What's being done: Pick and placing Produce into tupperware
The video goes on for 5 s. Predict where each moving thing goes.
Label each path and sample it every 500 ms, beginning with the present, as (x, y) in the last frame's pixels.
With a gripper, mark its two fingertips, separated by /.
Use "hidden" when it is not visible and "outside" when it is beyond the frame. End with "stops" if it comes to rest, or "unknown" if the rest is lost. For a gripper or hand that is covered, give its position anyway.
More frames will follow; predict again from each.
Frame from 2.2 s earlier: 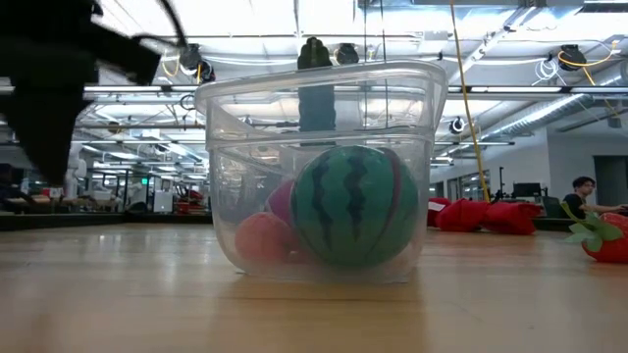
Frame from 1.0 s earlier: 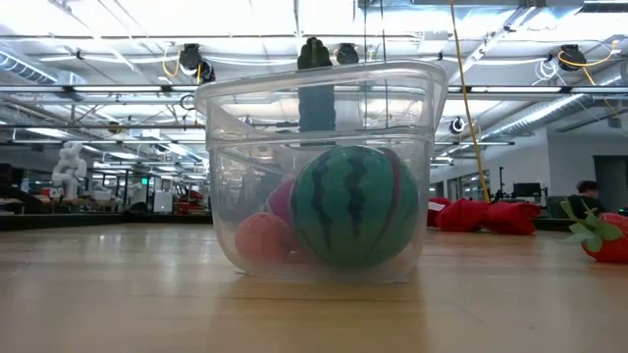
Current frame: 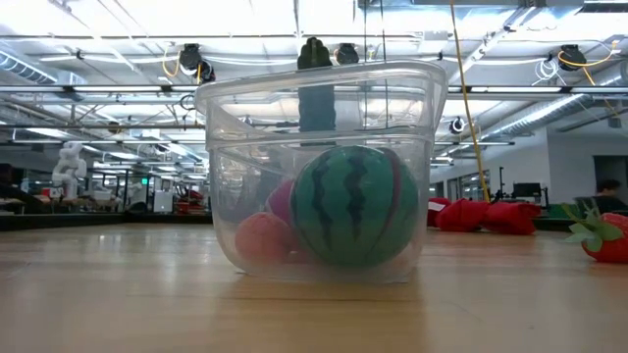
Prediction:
pink toy peach: hidden hidden hidden hidden hidden hidden hidden hidden hidden (104, 29) (257, 11)
robot's left gripper: outside outside outside outside outside outside outside outside outside (39, 81)/(49, 59) (259, 8)/outside

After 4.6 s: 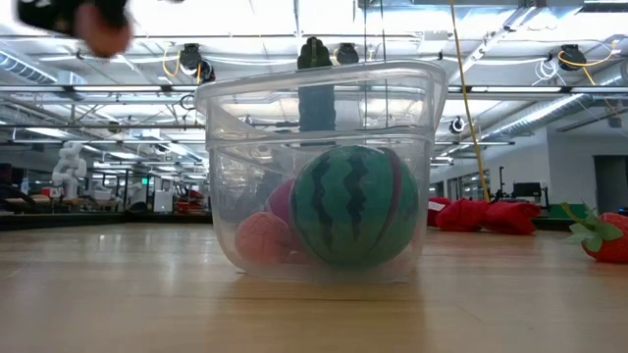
pink toy peach: (104, 29) (295, 6) (335, 113) (332, 144) (338, 144) hidden hidden hidden hidden hidden hidden
red toy strawberry: (603, 236) (603, 236) (603, 236) (603, 236) (603, 236) (603, 236) (603, 236) (603, 236) (603, 236) (592, 236) (577, 235)
robot's left gripper: (99, 54)/(109, 31) (289, 23)/outside (331, 141)/(346, 133) (331, 158)/(345, 153) (340, 156)/(358, 148) (330, 132)/(355, 113) outside (72, 19)/(73, 3) (44, 70)/(52, 69) (45, 70)/(53, 69) (50, 70)/(58, 69)
robot's right gripper: outside outside outside outside outside outside outside outside outside outside/(602, 203) (618, 233)/(588, 234)

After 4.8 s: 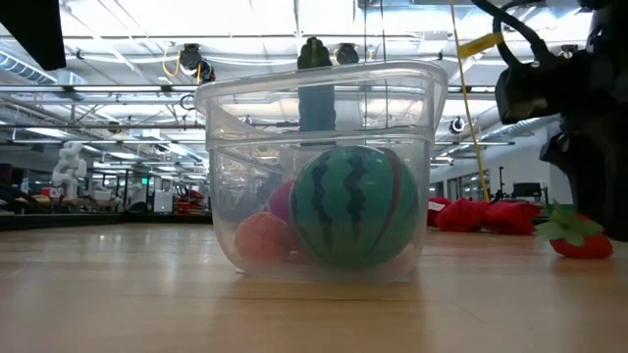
red toy strawberry: (577, 235) (576, 235) (575, 235) (574, 235) (570, 235) (566, 234) (562, 233) (558, 209) (524, 118) (433, 15) (337, 75)
robot's right gripper: (624, 235)/(594, 236) (612, 231)/(582, 233) (609, 228)/(576, 231) (606, 226)/(570, 229) (601, 250)/(568, 249) (590, 249)/(559, 249) (577, 246)/(553, 247) (576, 244)/(557, 245) (540, 71)/(510, 102) outside/(389, 17) (336, 89)/(326, 111)

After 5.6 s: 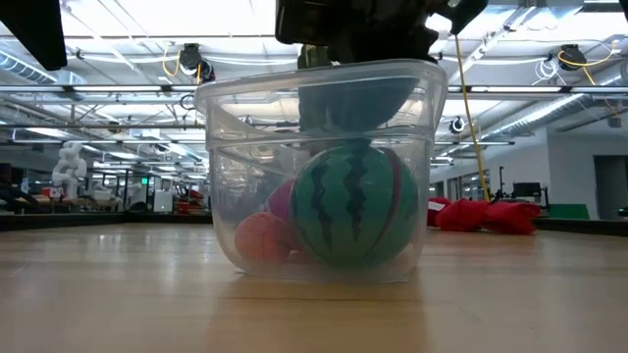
robot's left gripper: (53, 70)/(59, 68) (53, 70)/(60, 67) (54, 70)/(60, 67) (54, 70)/(60, 67) (58, 70)/(62, 65) (28, 44)/outside outside outside outside outside outside
robot's right gripper: (343, 158)/(333, 168) (328, 151)/(318, 160) (329, 151)/(318, 161) (332, 148)/(316, 163) outside/(318, 37) outside outside outside outside outside outside

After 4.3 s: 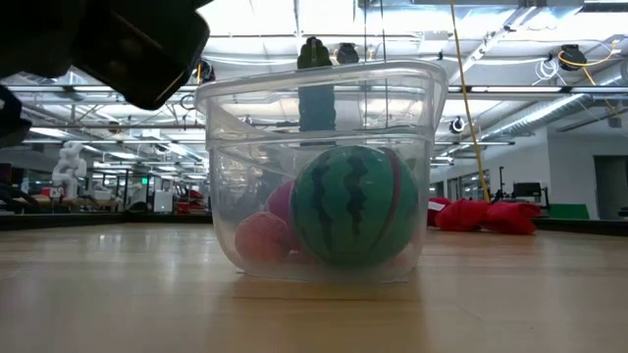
orange-red toy strawberry: hidden hidden hidden hidden hidden hidden hidden hidden (8, 147) (78, 92) (159, 43)
robot's left gripper: outside outside outside outside outside outside outside outside (39, 173)/(41, 167) (62, 157)/(65, 146) (163, 67)/(175, 45)

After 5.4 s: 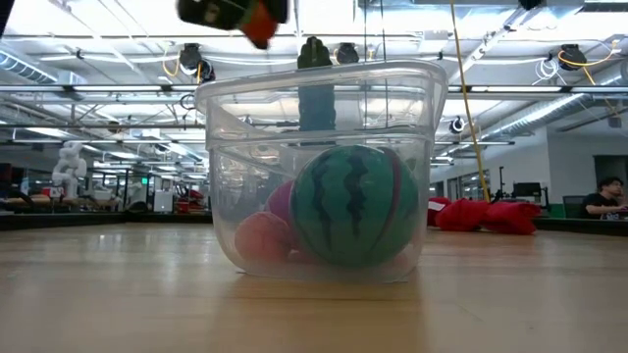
orange-red toy strawberry: (257, 21) (314, 81) hidden hidden hidden hidden hidden hidden hidden hidden hidden
robot's left gripper: (261, 44)/(278, 20) (335, 112)/(353, 94) (340, 176)/(358, 163) (343, 184)/(361, 173) (343, 184)/(361, 173) (343, 184)/(361, 173) (342, 182)/(360, 169) (345, 181)/(361, 168) (345, 181)/(362, 168) (344, 181)/(363, 168) (366, 176)/(386, 163)
robot's right gripper: outside outside/(496, 10) outside/(493, 12) outside/(494, 13) outside/(501, 11) stops

